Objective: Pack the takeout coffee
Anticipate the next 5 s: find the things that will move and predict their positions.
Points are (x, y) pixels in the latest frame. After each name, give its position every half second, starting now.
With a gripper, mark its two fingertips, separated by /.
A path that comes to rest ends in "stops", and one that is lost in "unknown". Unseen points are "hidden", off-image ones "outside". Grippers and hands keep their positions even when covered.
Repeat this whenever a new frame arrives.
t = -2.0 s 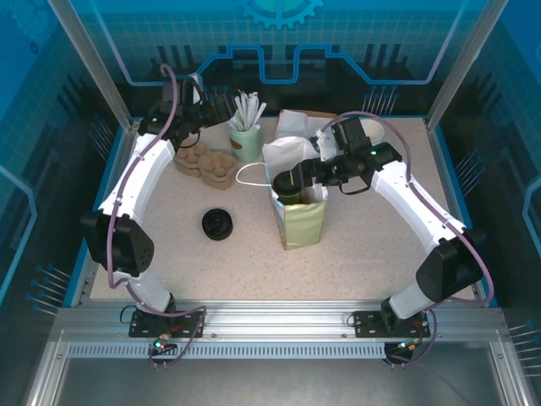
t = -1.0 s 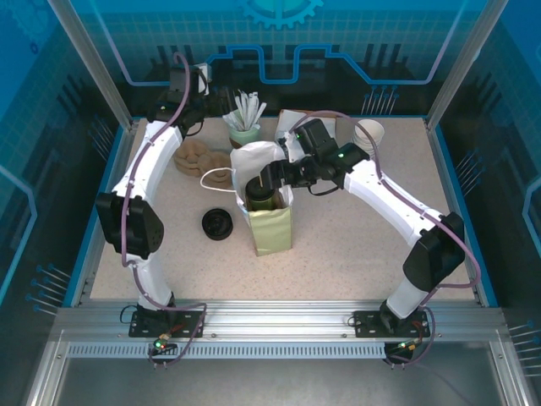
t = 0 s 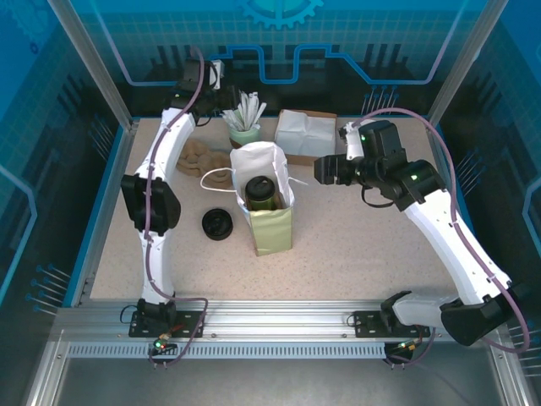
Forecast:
robot's left gripper: (221, 98)/(235, 97) (224, 102)/(236, 100) (232, 107)/(242, 107) (233, 106)/(241, 106) (235, 106)/(239, 106) (236, 104)/(238, 104) (223, 71)/(226, 71) (216, 73)/(223, 73) (231, 103)/(241, 103) (233, 101)/(239, 100) (236, 103)/(237, 103)
robot's right gripper: (318, 167)/(341, 165) (321, 169)/(343, 168) (321, 170)/(343, 169) (323, 171)/(345, 170) (324, 171)/(346, 170) (328, 172)/(350, 171) (332, 173)/(354, 172) (333, 177)/(355, 176) stops

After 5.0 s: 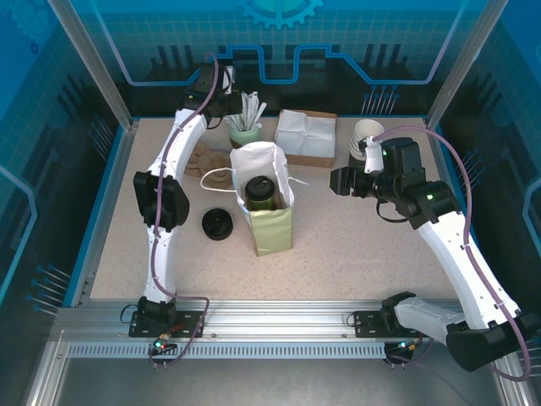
paper-wrapped straw: (243, 116) (242, 111) (237, 89) (240, 133) (247, 176) (253, 201) hidden hidden hidden hidden hidden
robot's left gripper: (236, 103)/(238, 103) (233, 87)/(234, 87) (221, 52)/(221, 52) (218, 92)/(218, 92) (232, 140)/(232, 140) (251, 173)/(252, 173) (248, 179)/(262, 186) (223, 170)/(250, 183) (210, 176)/(240, 188) (210, 184)/(239, 192) (209, 186)/(239, 193)
robot's right gripper: (333, 177)/(355, 176) (334, 177)/(356, 176) (336, 176)/(359, 175) (338, 179)/(360, 177) (337, 181)/(359, 180) (337, 184)/(358, 183) (328, 170)/(349, 172) (307, 135)/(330, 139) (294, 116)/(316, 118) (290, 129)/(311, 128) (296, 137)/(316, 135)

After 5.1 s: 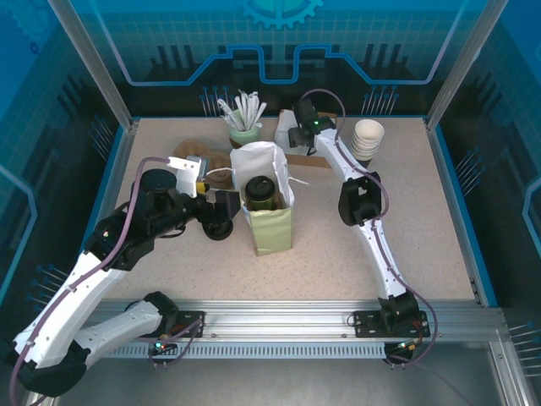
white napkin: (305, 134) (304, 134) (304, 134) (308, 116) (300, 80) (281, 85) (264, 127) (259, 153) (258, 168) (259, 178) (262, 183)
robot's right gripper: (296, 140)/(316, 137) (299, 141)/(314, 138) (306, 139)/(312, 138) (310, 120)/(310, 120) (313, 77)/(313, 77) (300, 83)/(300, 83) (276, 125)/(276, 125) (274, 150)/(274, 150) (270, 166)/(270, 166) (268, 184)/(268, 184) (276, 188)/(276, 188)

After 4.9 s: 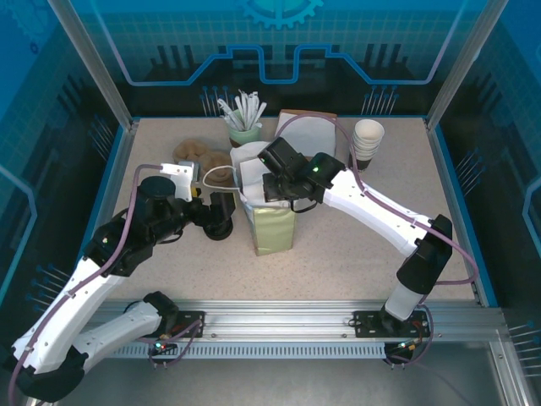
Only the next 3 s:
robot's left gripper: (202, 191)/(232, 195) (202, 191)/(232, 195) (203, 190)/(234, 194) (178, 168)/(213, 169) (144, 178)/(178, 170) (152, 200)/(183, 192) (158, 199)/(187, 191)
robot's right gripper: (275, 188)/(275, 188) (267, 190)/(277, 188) (261, 162)/(276, 159) (299, 146)/(321, 142) (374, 183)/(410, 188) (381, 205)/(413, 211) (368, 193)/(398, 195)

